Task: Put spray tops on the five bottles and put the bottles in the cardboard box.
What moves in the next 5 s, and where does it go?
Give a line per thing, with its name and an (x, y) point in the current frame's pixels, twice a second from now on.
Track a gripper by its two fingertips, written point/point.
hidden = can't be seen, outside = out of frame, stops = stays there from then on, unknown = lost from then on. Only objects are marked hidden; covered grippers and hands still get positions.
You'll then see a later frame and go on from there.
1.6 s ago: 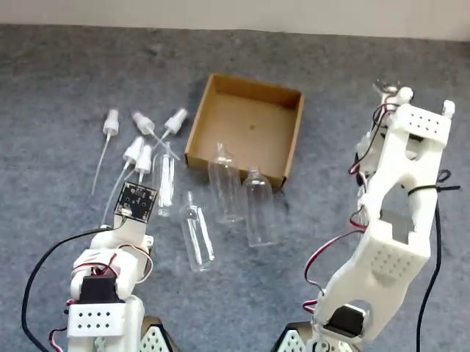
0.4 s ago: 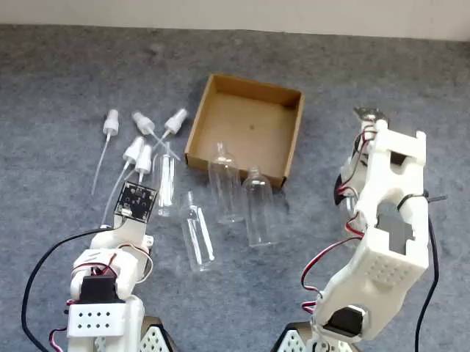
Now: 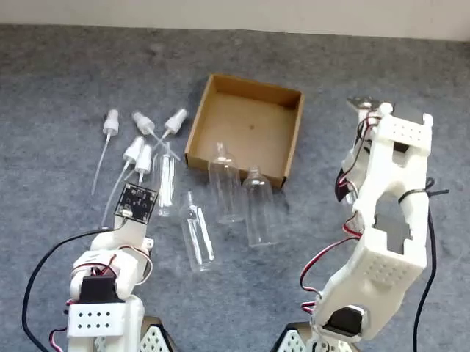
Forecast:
clear plastic bottle: (357, 204) hidden hidden hidden hidden hidden hidden (207, 213) (193, 232) (192, 235) (193, 231)
white spray top with tube: (107, 144) (107, 144) (107, 144) (107, 144) (106, 144) (99, 141) (88, 143) (86, 153) (107, 145) (129, 141) (138, 146)
left gripper: (131, 230)/(137, 232) (88, 196)/(100, 197) (72, 154)/(90, 155) (95, 121)/(115, 122) (105, 121)/(123, 121) (99, 117)/(112, 118) (87, 112)/(104, 114) (73, 115)/(98, 115) (80, 114)/(109, 108) (102, 109)/(131, 100) (113, 113)/(140, 105)
right gripper: (340, 201)/(366, 199) (335, 207)/(361, 203) (332, 211)/(359, 205) (333, 211)/(359, 205) (332, 214)/(358, 208) (326, 213)/(353, 208) (276, 205)/(305, 195) (185, 214)/(216, 195) (168, 229)/(199, 209) (167, 232)/(198, 211) (168, 227)/(199, 207)

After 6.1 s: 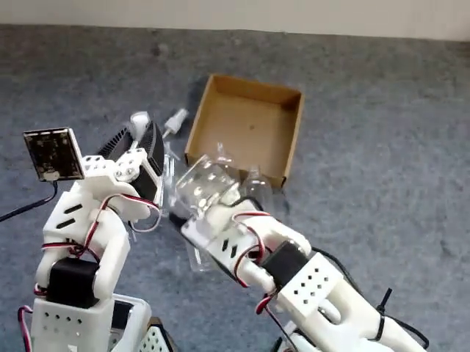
clear plastic bottle: (195, 220) (199, 213) (202, 204) (204, 195) (205, 170) (203, 121) (207, 141) (234, 109) (227, 76) (230, 79) (233, 85)
white spray top with tube: (153, 160) (167, 164) (180, 164) (191, 156) (197, 131) (197, 80) (202, 101) (234, 73) (226, 50) (230, 56) (233, 62)
left gripper: (131, 128)/(153, 122) (143, 137)/(166, 133) (152, 146)/(176, 143) (156, 155)/(179, 153) (161, 160)/(191, 165) (166, 161)/(214, 179) (172, 152)/(215, 183) (166, 154)/(211, 170) (147, 150)/(162, 151) (142, 148)/(151, 147) (142, 148)/(151, 147)
right gripper: (170, 216)/(203, 197) (174, 207)/(207, 189) (178, 199)/(212, 182) (182, 190)/(217, 175) (184, 167)/(220, 153) (181, 122)/(218, 110) (184, 140)/(222, 128) (213, 107)/(250, 99) (208, 70)/(240, 65) (213, 71)/(244, 67) (216, 78)/(247, 75)

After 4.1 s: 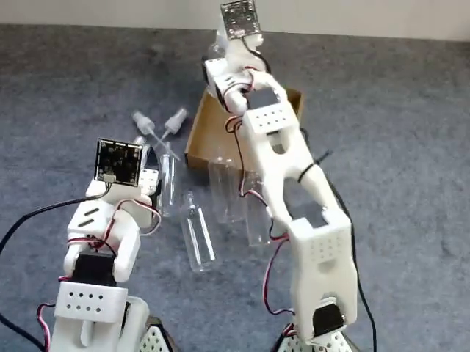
clear plastic bottle: (223, 70) (232, 81) (232, 85) hidden hidden (231, 87) stops
white spray top with tube: (222, 47) (232, 58) (232, 62) hidden hidden (232, 62) stops
clear plastic bottle: (259, 209) (259, 209) (257, 208) (256, 208) (256, 208) (258, 208) (258, 208) (259, 208) (260, 207) (268, 210) (324, 220)
clear plastic bottle: (225, 185) (225, 185) (224, 185) (222, 186) (213, 188) (211, 191) (211, 191) (211, 191) (210, 191) stops
left gripper: (142, 148)/(151, 147) (142, 148)/(151, 147) (142, 148)/(151, 147) (142, 148)/(151, 147) (142, 148)/(151, 147) (142, 148)/(151, 147) (142, 148)/(151, 147) (142, 148)/(151, 147) (142, 148)/(151, 147) (140, 147)/(149, 146) (128, 141)/(141, 141)
right gripper: (205, 63)/(236, 59) (215, 73)/(246, 70) (216, 80)/(247, 75) (212, 82)/(247, 77) (214, 67)/(250, 63) (267, 79)/(303, 78) (266, 133)/(297, 132) (246, 193)/(277, 187) (243, 213)/(273, 206) (255, 216)/(282, 210) (307, 227)/(334, 227)

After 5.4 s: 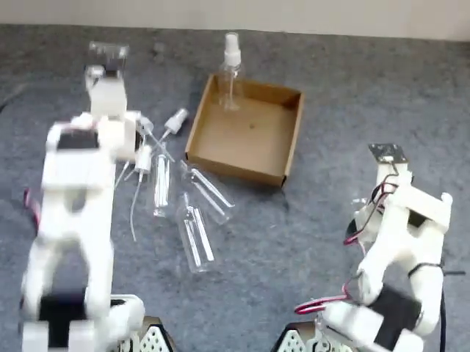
clear plastic bottle: (369, 227) (367, 225) (365, 223) (363, 221) (365, 222) (362, 214) (357, 211) hidden hidden (237, 186) (203, 219)
white spray top with tube: (123, 172) hidden hidden hidden hidden hidden hidden hidden hidden (129, 141) (123, 134)
left gripper: (119, 136)/(135, 138) (104, 142)/(119, 144) (90, 148)/(103, 150) (75, 154)/(87, 155) (90, 173)/(103, 176) (135, 201)/(147, 206) (154, 214)/(166, 220) (154, 216)/(167, 221) (140, 175)/(156, 177) (110, 108)/(133, 105) (93, 108)/(120, 99)
right gripper: (348, 236)/(376, 241) (348, 235)/(376, 239) (348, 234)/(375, 237) (347, 233)/(375, 235) (349, 234)/(376, 235) (348, 216)/(375, 217) (342, 221)/(369, 219) (339, 217)/(366, 216) (295, 190)/(326, 184) (217, 191)/(250, 176) (177, 219)/(211, 199)

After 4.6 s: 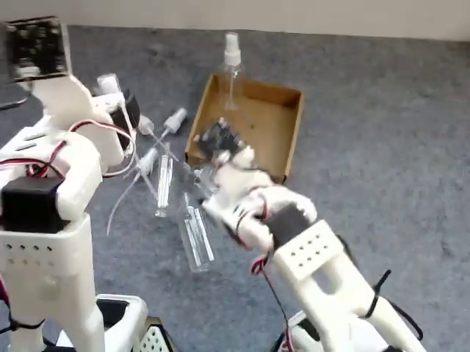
clear plastic bottle: (220, 198) (198, 224) (197, 226) (201, 221) (206, 217) (215, 203) (224, 182) (227, 143) (211, 145) (238, 128) (276, 72)
white spray top with tube: (125, 129) (122, 135) (157, 166) (172, 173) (187, 180) (201, 166) (215, 144) (221, 103) (200, 104) (234, 85) (284, 36)
left gripper: (101, 95)/(126, 91) (91, 111)/(119, 100) (134, 144)/(159, 136) (150, 150)/(174, 146) (166, 157)/(189, 155) (165, 163)/(191, 163) (164, 167)/(194, 171) (166, 166)/(203, 176) (170, 166)/(219, 185) (173, 163)/(216, 179) (172, 161)/(200, 172)
right gripper: (200, 201)/(232, 185) (171, 223)/(206, 202) (173, 227)/(207, 205) (178, 221)/(211, 201) (184, 216)/(216, 197) (195, 203)/(228, 182) (205, 179)/(240, 160) (204, 128)/(243, 121) (186, 139)/(225, 126) (218, 117)/(255, 111) (262, 56)/(296, 60)

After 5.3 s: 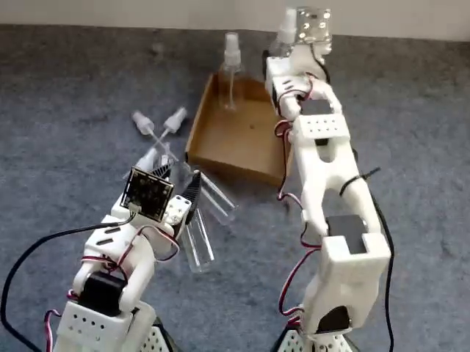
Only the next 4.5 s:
clear plastic bottle: (278, 73) (275, 85) (273, 94) (272, 97) hidden hidden hidden hidden (279, 100) (279, 100)
white spray top with tube: (286, 41) (280, 54) (275, 66) (275, 70) (280, 73) hidden hidden hidden (283, 76) (283, 76)
left gripper: (173, 160)/(199, 172) (173, 160)/(199, 172) (173, 160)/(199, 172) (173, 160)/(199, 172) (173, 160)/(199, 172) (173, 160)/(199, 172) (173, 160)/(199, 172) (157, 159)/(182, 167) (89, 154)/(112, 150) (65, 161)/(88, 160)
right gripper: (265, 54)/(297, 59) (261, 67)/(293, 71) (257, 79)/(289, 81) (256, 85)/(289, 86) (259, 97)/(292, 94) (260, 87)/(294, 84) (255, 74)/(290, 71) (222, 88)/(256, 81) (182, 133)/(209, 119) (175, 166)/(200, 151)

